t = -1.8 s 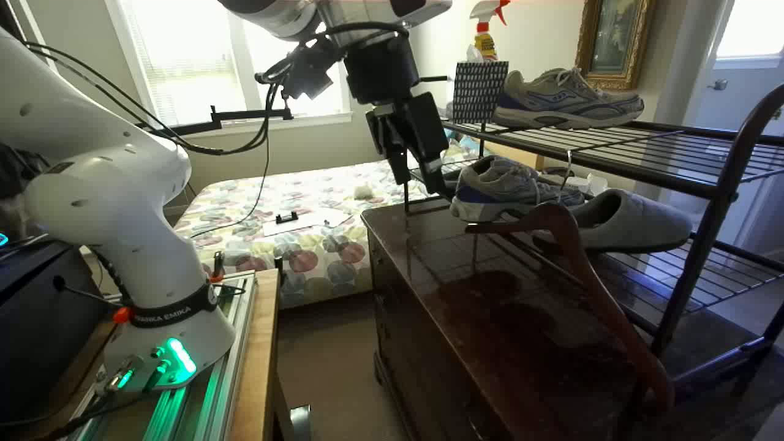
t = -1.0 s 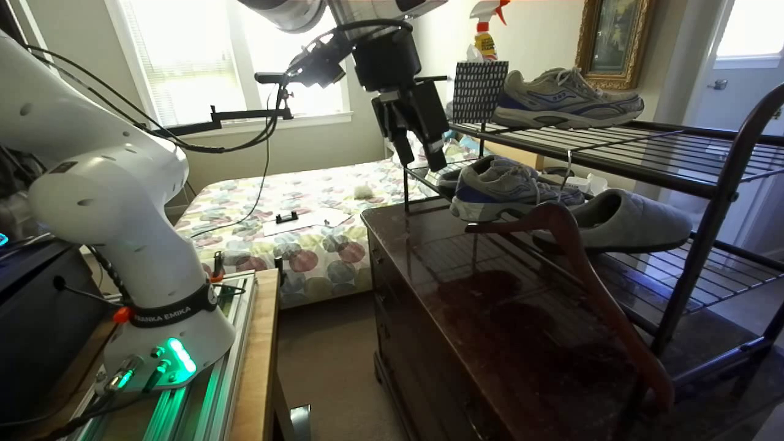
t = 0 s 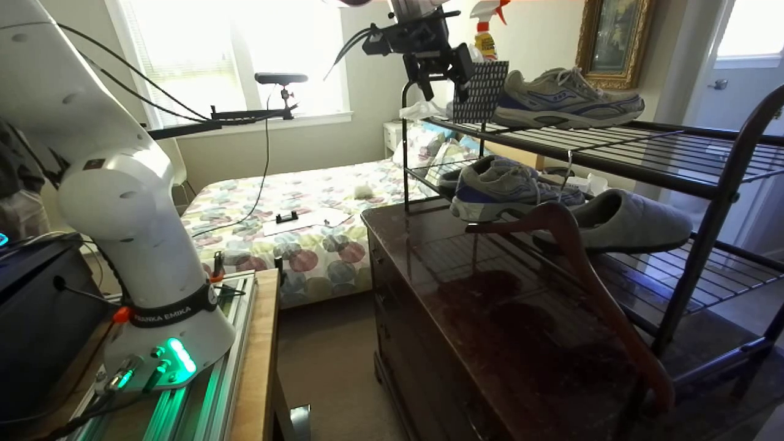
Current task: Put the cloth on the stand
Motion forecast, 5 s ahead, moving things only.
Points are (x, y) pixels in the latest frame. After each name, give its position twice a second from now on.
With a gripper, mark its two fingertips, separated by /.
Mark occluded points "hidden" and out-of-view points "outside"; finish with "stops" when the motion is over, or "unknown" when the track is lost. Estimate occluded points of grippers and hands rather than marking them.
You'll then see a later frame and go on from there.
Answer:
gripper: (464, 101)/(433, 100) (463, 97)/(435, 95) (431, 109)/(411, 101) (425, 101)/(403, 93) (437, 98)/(416, 90) (426, 95)/(407, 84) (427, 104)/(409, 92) (429, 111)/(416, 102) (425, 109)/(422, 107) (429, 110)/(419, 104) (434, 107)/(417, 96)

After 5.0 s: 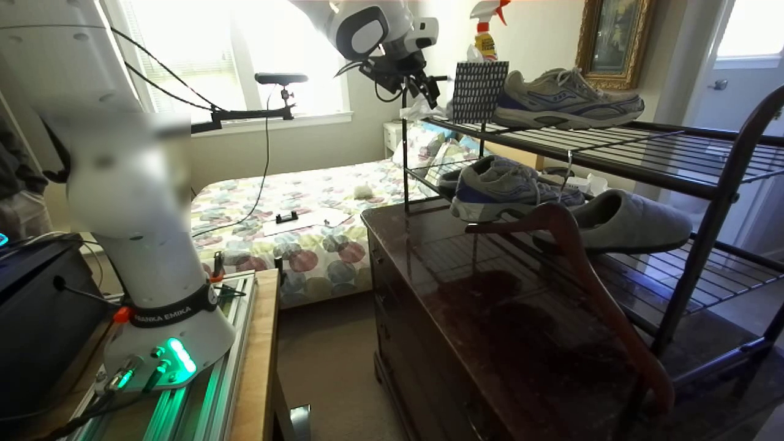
white cloth: (424, 110) (424, 109) (424, 103) (425, 98) (428, 93) (414, 74) (408, 72) (404, 65) (428, 59) (440, 72) (442, 86)
gripper: (434, 107)/(417, 96) (431, 102)/(424, 98) (428, 100)/(428, 100) (425, 76)/(425, 76) (435, 68)/(434, 68) (415, 43)/(415, 43) (405, 56)/(405, 56) (404, 41)/(404, 41) (430, 29)/(429, 29) (447, 45)/(447, 45) (453, 58)/(453, 58)

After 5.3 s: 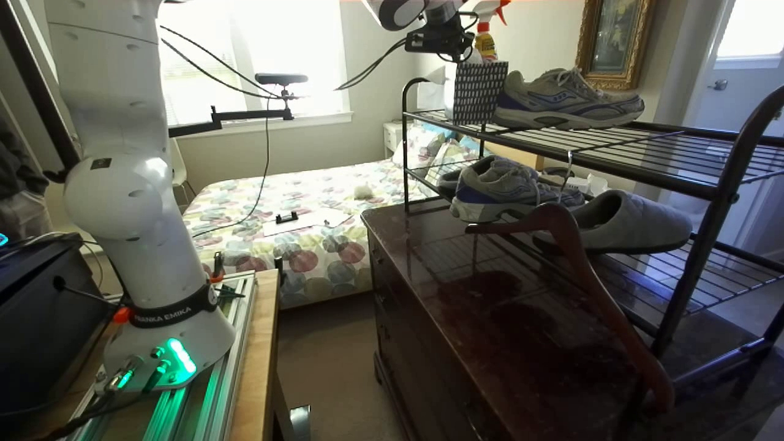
gripper: (458, 61)/(457, 61) (447, 69)/(447, 69) (449, 76)/(449, 76) (442, 84)/(441, 84) (442, 87)/(442, 87) (448, 85)/(448, 85) (451, 88)/(451, 88) (453, 89)/(453, 89) (453, 91)/(453, 91) (457, 91)/(444, 92) (468, 81)/(442, 86)

